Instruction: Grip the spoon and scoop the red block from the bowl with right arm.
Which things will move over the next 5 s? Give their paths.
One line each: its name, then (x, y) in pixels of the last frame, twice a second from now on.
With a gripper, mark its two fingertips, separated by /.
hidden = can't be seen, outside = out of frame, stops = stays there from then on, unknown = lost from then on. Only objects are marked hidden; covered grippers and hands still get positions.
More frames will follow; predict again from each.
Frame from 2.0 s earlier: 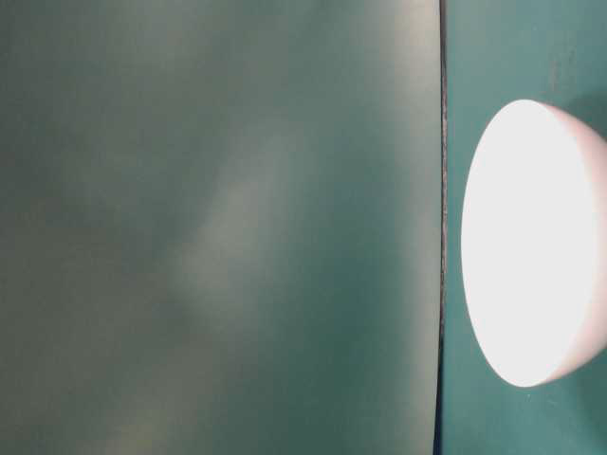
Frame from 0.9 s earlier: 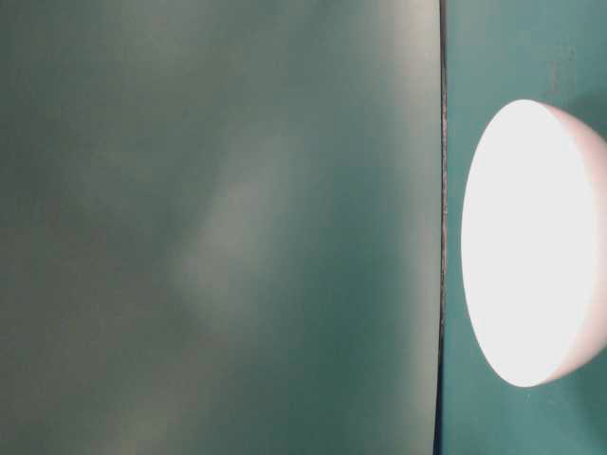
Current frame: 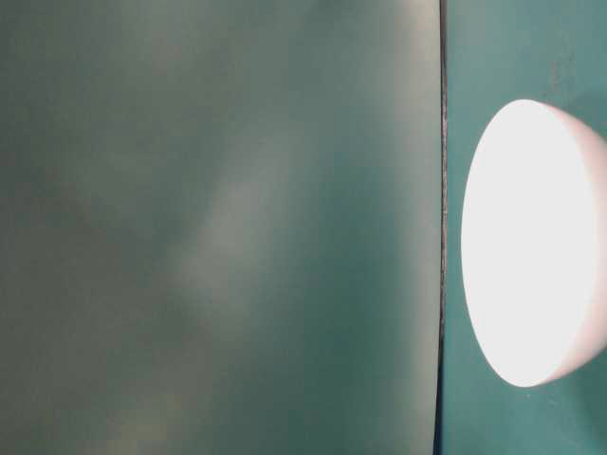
red spoon: hidden hidden hidden hidden hidden hidden hidden hidden (290, 190) (420, 165) (507, 147)
black robot gripper: outside outside outside outside outside outside outside outside (243, 103)/(260, 97) (344, 106)/(354, 97) (430, 96)/(432, 90)

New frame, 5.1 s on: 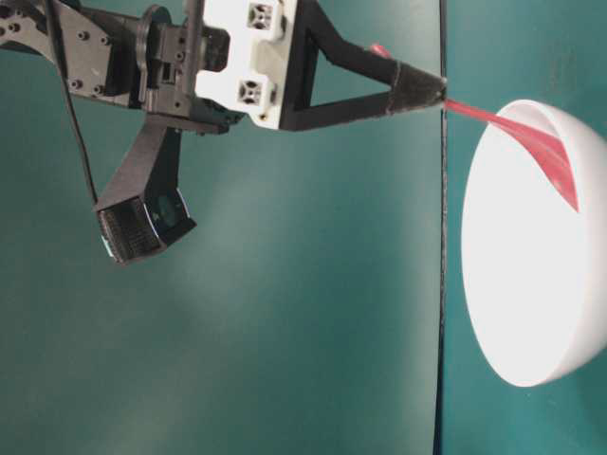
red spoon: (520, 144) (537, 149) (540, 190) (542, 193) (542, 182) (537, 192) (531, 203) (460, 198) (323, 196) (239, 194) (246, 190)
red block: hidden hidden (583, 283) (574, 283) (572, 275) (565, 276) (557, 277) (480, 268) (330, 261) (240, 258) (248, 253)
black robot gripper: (444, 94)/(445, 88) (470, 99)/(470, 94) (475, 140)/(475, 135) (487, 141)/(488, 136) (495, 123)/(497, 117) (490, 131)/(492, 125) (484, 138)/(487, 133) (421, 125)/(427, 119) (294, 112)/(305, 105) (215, 105)/(229, 98) (220, 101)/(233, 94)

